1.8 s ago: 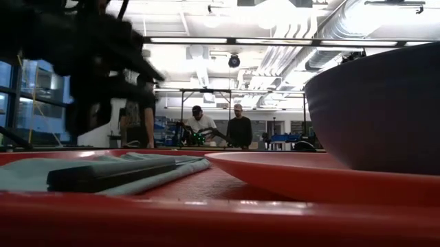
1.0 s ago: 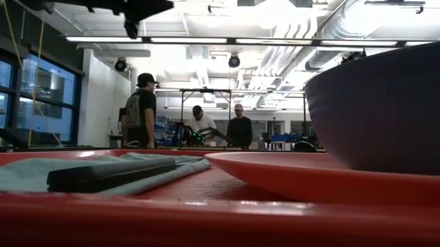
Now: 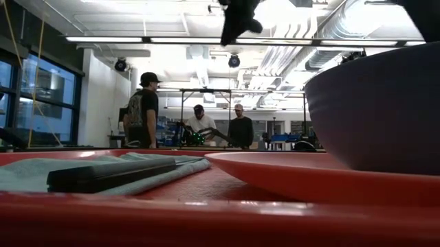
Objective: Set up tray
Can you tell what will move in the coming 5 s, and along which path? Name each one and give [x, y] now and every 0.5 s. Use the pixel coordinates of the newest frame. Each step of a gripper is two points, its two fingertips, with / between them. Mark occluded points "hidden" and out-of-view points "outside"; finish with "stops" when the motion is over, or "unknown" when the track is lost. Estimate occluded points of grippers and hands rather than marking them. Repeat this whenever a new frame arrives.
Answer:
robot's right gripper: [223, 43]/[223, 43] [216, 62]/[218, 63] [212, 71]/[217, 73] [202, 67]/[206, 70] [210, 76]/[214, 79] [199, 100]/[204, 102] [199, 111]/[205, 113] [194, 121]/[204, 126] [203, 126]/[213, 129] [208, 125]/[218, 129] [211, 139]/[223, 144]

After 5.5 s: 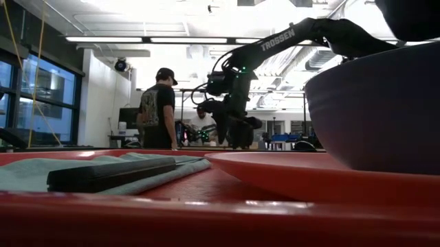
robot's right gripper: [221, 144]/[233, 147] [219, 143]/[231, 148] [212, 141]/[223, 147] [207, 132]/[217, 137] [218, 138]/[225, 139] [225, 138]/[233, 140] [229, 140]/[237, 142] [209, 137]/[217, 141] [193, 138]/[202, 140] [217, 144]/[227, 145] [221, 143]/[230, 146]

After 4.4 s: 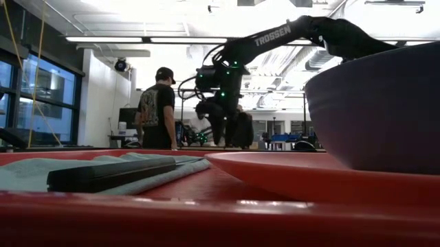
robot's right gripper: [217, 144]/[226, 145] [220, 143]/[230, 145] [222, 150]/[233, 153] [224, 150]/[234, 153] [222, 150]/[232, 153] [216, 135]/[226, 137] [211, 142]/[221, 145] [215, 148]/[225, 151] [216, 147]/[227, 151] [212, 142]/[224, 149] [202, 136]/[213, 144]

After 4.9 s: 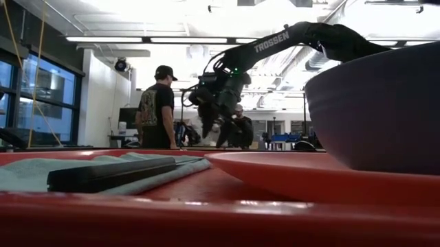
robot's left gripper: outside outside outside outside outside outside outside outside outside outside [181, 86]/[188, 81]
robot's right gripper: [205, 139]/[217, 146] [224, 141]/[233, 144] [225, 147]/[235, 149] [221, 152]/[231, 152] [222, 153]/[231, 153] [225, 152]/[233, 153] [215, 151]/[225, 153] [217, 152]/[227, 153] [225, 154]/[226, 154] [217, 80]/[217, 80] outside

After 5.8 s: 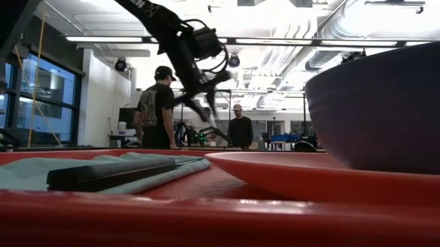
robot's left gripper: [208, 120]/[216, 116] [211, 128]/[219, 124] [201, 140]/[226, 129] [202, 140]/[225, 130] [206, 148]/[229, 139] [204, 154]/[228, 146] [219, 156]/[238, 146] [225, 153]/[242, 144] [247, 74]/[250, 66] outside outside
robot's right gripper: outside outside outside outside outside outside outside outside outside [280, 9]/[280, 9] [257, 102]/[257, 102]

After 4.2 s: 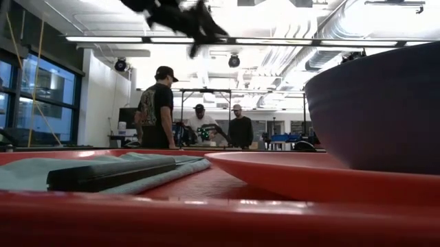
metal spoon: hidden hidden hidden hidden hidden hidden hidden hidden [221, 140] [217, 93] [210, 27]
robot's left gripper: [225, 40]/[227, 33] outside outside outside outside outside outside outside outside outside [150, 7]/[149, 1]
robot's right gripper: outside [263, 53]/[263, 53] [249, 119]/[249, 119] [231, 125]/[233, 126] [234, 146]/[238, 146] [234, 152]/[239, 152] [233, 152]/[240, 151] [231, 157]/[235, 156] [238, 156]/[238, 156] [223, 96]/[223, 96] [228, 32]/[228, 32]

